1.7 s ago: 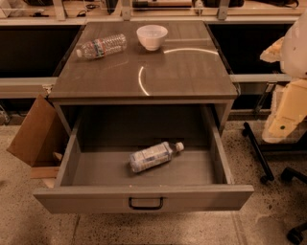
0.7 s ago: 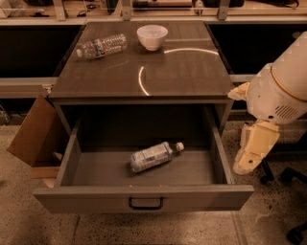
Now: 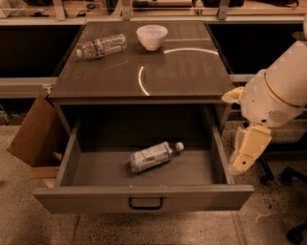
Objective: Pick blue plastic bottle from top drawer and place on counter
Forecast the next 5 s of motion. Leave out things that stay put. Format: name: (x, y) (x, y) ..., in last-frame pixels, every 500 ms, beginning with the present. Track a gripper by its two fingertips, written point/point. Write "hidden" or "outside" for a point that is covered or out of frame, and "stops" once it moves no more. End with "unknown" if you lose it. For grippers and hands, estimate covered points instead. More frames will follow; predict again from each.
blue plastic bottle with white label: (155, 156) (155, 156) (155, 156) (155, 156) (155, 156) (155, 156) (155, 156) (155, 156) (155, 156) (156, 159) (169, 155)
robot gripper with yellow fingers: (223, 99)/(234, 173) (196, 111)/(208, 177) (188, 115)/(200, 178) (181, 118)/(192, 178) (174, 118)/(186, 175) (166, 119)/(181, 172) (158, 125)/(176, 174) (149, 130)/(170, 176) (145, 139)/(164, 176) (148, 147)/(160, 171) (161, 144)/(170, 165)

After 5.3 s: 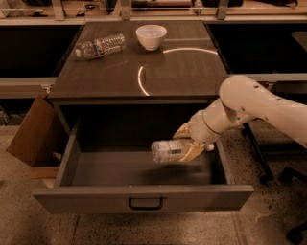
blue plastic bottle with white label: (180, 150) (194, 141) (193, 141) (207, 121) (217, 102) (204, 78) (189, 63) (179, 66) (175, 69) stops
robot gripper with yellow fingers: (174, 138)/(181, 160) (187, 128)/(194, 152) (185, 129)/(192, 153) (199, 109)/(204, 134) (209, 89)/(213, 116) (197, 64)/(201, 90) (183, 50)/(186, 75) (174, 53)/(175, 76) (170, 57)/(172, 78) (169, 57)/(170, 77) (172, 51)/(171, 81)

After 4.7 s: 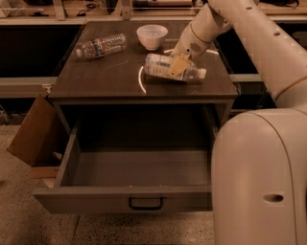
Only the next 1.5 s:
robot gripper with yellow fingers: (169, 57)/(171, 77) (174, 47)/(172, 83) (186, 36)/(182, 79) (196, 27)/(191, 74)

